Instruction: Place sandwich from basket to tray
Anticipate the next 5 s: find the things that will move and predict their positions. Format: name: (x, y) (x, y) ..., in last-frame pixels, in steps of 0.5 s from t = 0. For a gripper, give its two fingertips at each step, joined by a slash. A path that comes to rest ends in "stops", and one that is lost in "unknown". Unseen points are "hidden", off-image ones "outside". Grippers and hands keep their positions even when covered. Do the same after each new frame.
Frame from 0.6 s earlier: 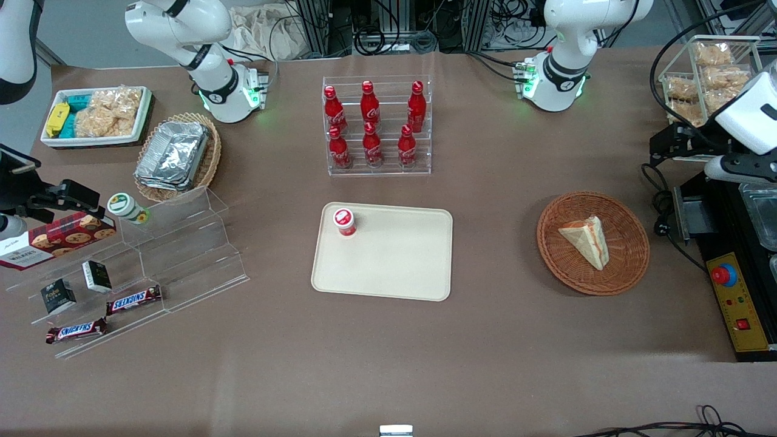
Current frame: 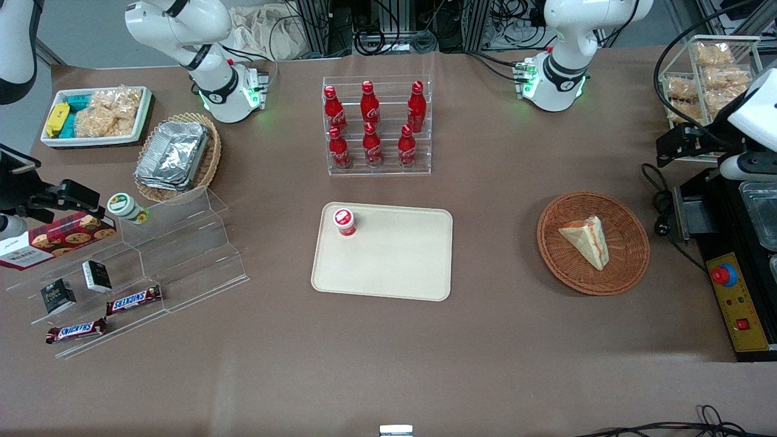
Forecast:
wrapped triangular sandwich: (586, 240) (586, 240) (586, 240) (586, 240) (586, 240) (586, 240) (590, 242) (607, 245) (583, 201) (499, 193) (414, 223)
gripper: (659, 169)/(713, 172) (645, 189)/(693, 182) (622, 235)/(652, 209) (593, 246)/(619, 222) (583, 244)/(607, 221) (584, 243)/(607, 222) (589, 240)/(599, 231) (607, 238)/(616, 234) (586, 190)/(598, 188) (479, 157)/(491, 156) (414, 203)/(424, 203)

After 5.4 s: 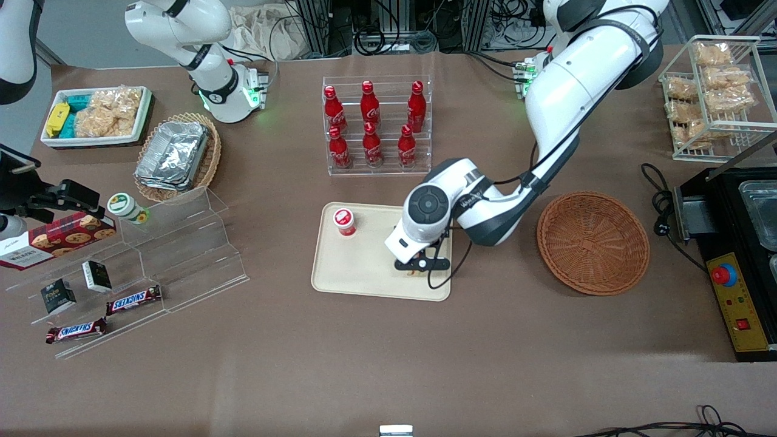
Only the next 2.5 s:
gripper: (415, 241)/(423, 241) (424, 254)/(439, 254) (415, 259)/(449, 259) (439, 252)/(479, 248) (486, 240)/(532, 233) (569, 236)/(620, 233)

